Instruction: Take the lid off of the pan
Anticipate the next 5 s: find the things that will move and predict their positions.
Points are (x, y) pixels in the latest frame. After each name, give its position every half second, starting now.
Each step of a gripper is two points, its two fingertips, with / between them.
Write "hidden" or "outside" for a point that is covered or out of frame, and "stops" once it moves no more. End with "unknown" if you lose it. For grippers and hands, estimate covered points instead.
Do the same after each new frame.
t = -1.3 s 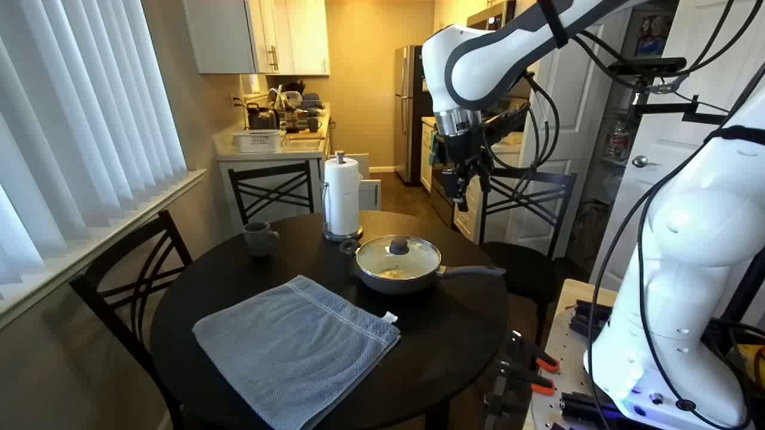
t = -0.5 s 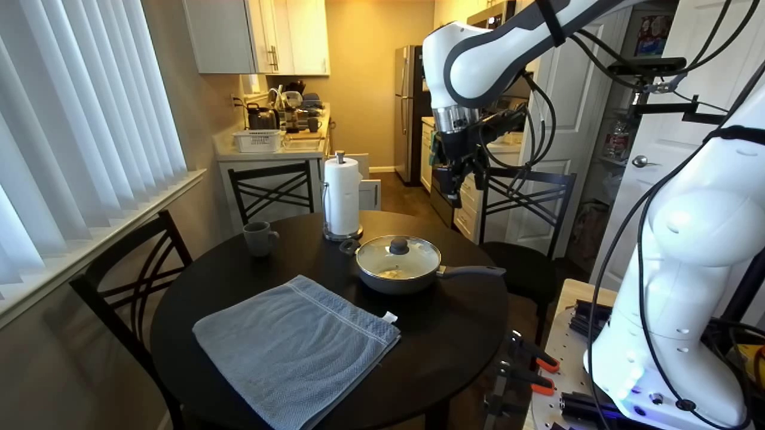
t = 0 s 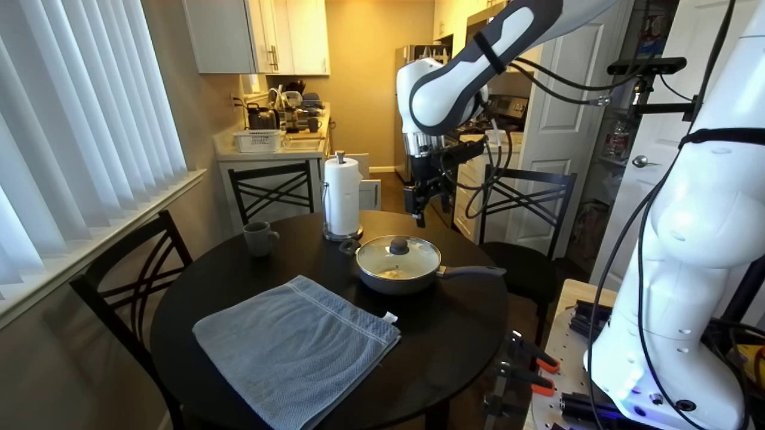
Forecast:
gripper: (446, 213)/(423, 226) (435, 230)/(412, 244) (435, 229)/(412, 242) (420, 236)/(393, 243) (414, 240)/(385, 244) (414, 240)/(385, 244) (419, 251)/(390, 253) (424, 254)/(396, 252) (416, 250)/(388, 247) stops

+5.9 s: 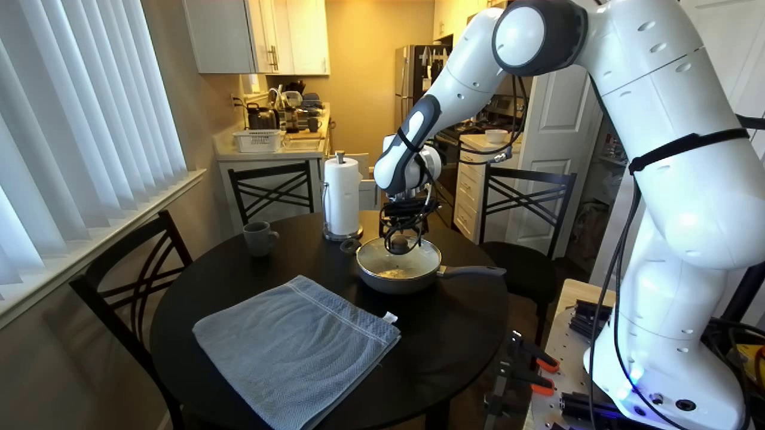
glass lid with gray knob: (398, 256) (398, 256) (398, 256) (400, 253) (398, 250) (385, 249) (361, 257) (330, 279) (307, 321) (294, 343) (292, 346)
gripper: (418, 246)/(391, 249) (416, 245)/(391, 248) (408, 247)/(392, 249) (410, 246)/(393, 248) (411, 238)/(395, 241) (397, 237)/(381, 242) (373, 239)/(357, 246) (343, 261)/(326, 271) (317, 299)/(297, 312) (305, 324)/(285, 338) (305, 309)/(271, 327)

